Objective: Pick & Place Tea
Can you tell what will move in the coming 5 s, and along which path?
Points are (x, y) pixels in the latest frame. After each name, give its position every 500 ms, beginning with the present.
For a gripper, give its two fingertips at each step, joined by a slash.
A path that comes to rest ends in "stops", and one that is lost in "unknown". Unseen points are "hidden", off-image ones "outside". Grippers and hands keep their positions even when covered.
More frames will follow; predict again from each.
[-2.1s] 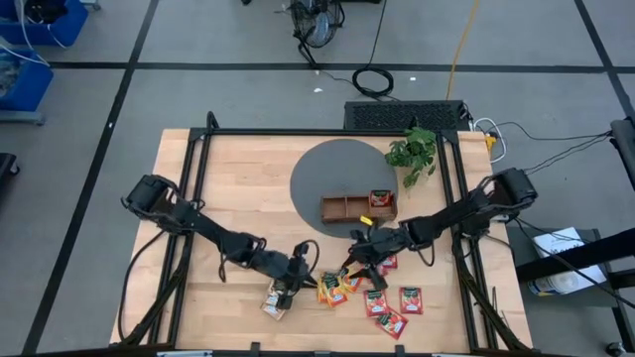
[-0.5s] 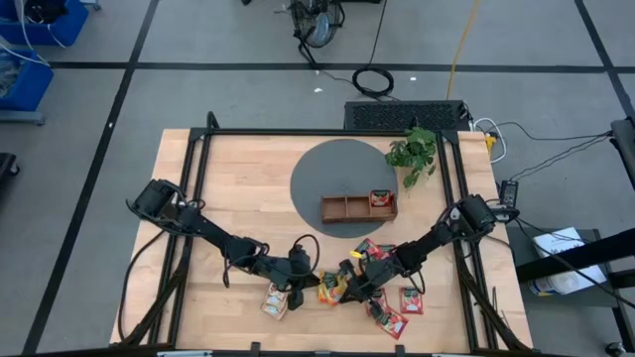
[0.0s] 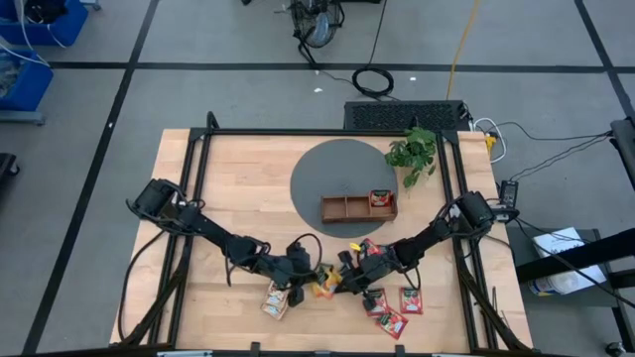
yellow tea packet: (328, 281) (327, 278) (327, 277) (328, 275) (327, 270) (327, 269) (326, 268) stops
yellow tea packet: (328, 285) (324, 282) (324, 282) (325, 281) (326, 278) (327, 276) stops
robot's right gripper: (333, 291)/(333, 291) (331, 289)/(331, 289) (331, 288)/(331, 288) (330, 288)/(330, 288) (330, 290)/(330, 290) (329, 281)/(328, 274) (329, 269)/(326, 255) (322, 268)/(321, 255) (320, 267)/(319, 254) (321, 268)/(321, 267) (320, 266)/(320, 266)

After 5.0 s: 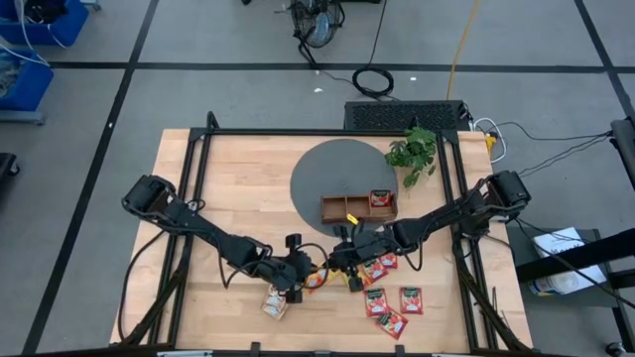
yellow tea packet: (321, 268) (328, 252) (349, 204) (350, 201) (353, 202) (356, 203) stops
robot's left gripper: (318, 267)/(318, 271) (306, 261)/(306, 273) stops
robot's right gripper: (320, 266)/(320, 266) (332, 246)/(332, 246) (356, 200)/(356, 200) (356, 197)/(356, 197) (361, 194)/(361, 194) (360, 197)/(361, 194) (358, 194)/(360, 188) (357, 205)/(357, 204) (365, 201)/(365, 201) (368, 195)/(368, 195) (362, 193)/(362, 193)

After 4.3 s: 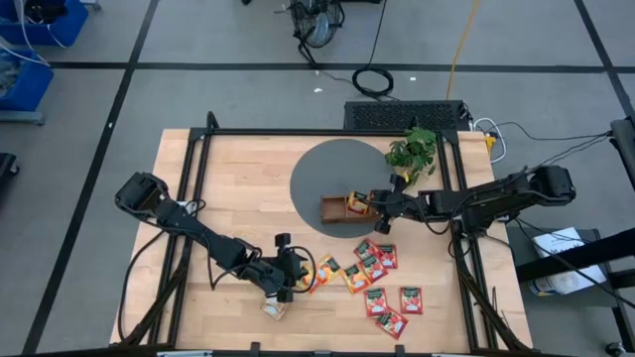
robot's left gripper: (309, 260)/(309, 272) (309, 260)/(309, 272) (309, 260)/(309, 272) (308, 260)/(310, 272) (308, 260)/(310, 272) (280, 276)/(282, 288) (266, 289)/(267, 301) (256, 289)/(257, 301) stops
robot's right gripper: (368, 197)/(368, 197) (364, 194)/(364, 194) (359, 197)/(359, 197) (368, 253)/(368, 253) (361, 267)/(361, 267) (336, 281)/(336, 281) (307, 284)/(305, 280) (295, 288)/(295, 283) (291, 283)/(292, 277) (289, 282)/(290, 275) (286, 284)/(286, 277)

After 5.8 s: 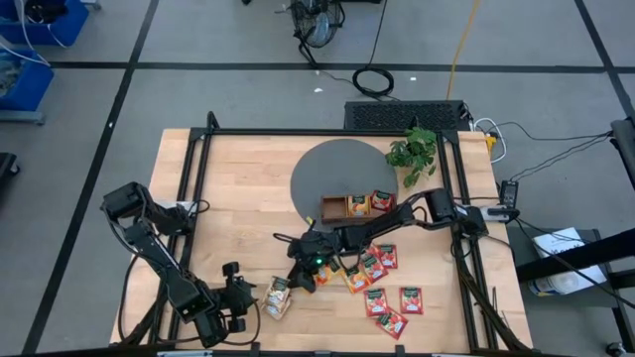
beige tea packet: (277, 299) (277, 299) (279, 299) (281, 300) (285, 311) (287, 315) (287, 315) (288, 315) stops
beige tea packet: (275, 306) (275, 306) (277, 306) (279, 306) (291, 331) (296, 341) stops
robot's left gripper: (258, 286)/(259, 299) (262, 302)/(262, 315) (268, 297)/(268, 309) (268, 297)/(268, 309) (269, 296)/(268, 308) (269, 292)/(269, 304) (268, 291)/(270, 304) (262, 318)/(263, 330) (271, 320)/(271, 332) (276, 314)/(277, 326) (277, 312)/(277, 325)
robot's right gripper: (285, 287)/(285, 280) (285, 288)/(286, 280) (285, 288)/(285, 280) (286, 288)/(285, 285) (284, 282)/(284, 282) (300, 275)/(300, 275) (313, 297)/(313, 297) (307, 305)/(305, 301) (302, 310)/(300, 303) (306, 311)/(305, 304) (308, 305)/(307, 298)

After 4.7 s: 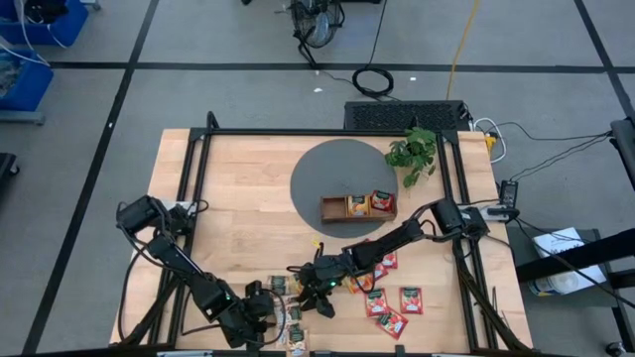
robot's left gripper: (276, 313)/(277, 325) (277, 313)/(277, 325) (278, 310)/(279, 322) (280, 307)/(281, 320) (280, 306)/(281, 319) (282, 304)/(283, 316) (288, 306)/(287, 319) (288, 330)/(285, 343) (289, 326)/(287, 339) (291, 317)/(289, 330) (294, 312)/(292, 325)
robot's right gripper: (306, 311)/(305, 304) (309, 300)/(309, 293) (316, 304)/(315, 297) (310, 307)/(310, 298) (309, 307)/(309, 299) (309, 303)/(309, 295) (309, 304)/(308, 295) (316, 313)/(314, 304) (311, 309)/(310, 300) (307, 300)/(306, 291) (305, 298)/(304, 290)

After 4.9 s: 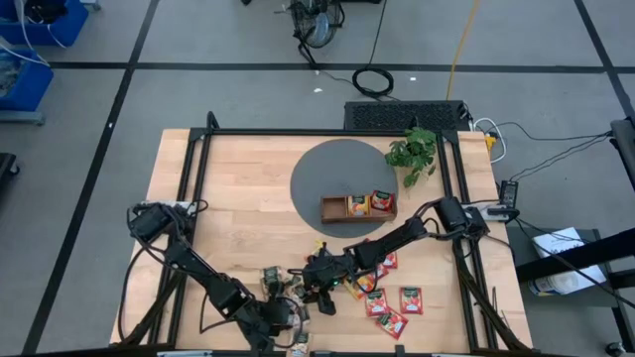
robot's left gripper: (293, 313)/(291, 325) (294, 314)/(292, 326) (294, 314)/(292, 327) (298, 312)/(295, 325) (305, 277)/(307, 290) (316, 257)/(318, 278) (317, 268)/(317, 272) (316, 274)/(316, 275) (312, 274)/(312, 275) (316, 271)/(316, 271) (317, 270)/(317, 271)
robot's right gripper: (305, 299)/(304, 290) (304, 293)/(304, 293) (305, 279)/(305, 279) (328, 255)/(328, 255) (330, 266)/(330, 266) (324, 267)/(324, 267) (321, 269)/(321, 269) (323, 278)/(321, 272) (330, 275)/(329, 264) (324, 272)/(323, 262) (321, 269)/(321, 268)

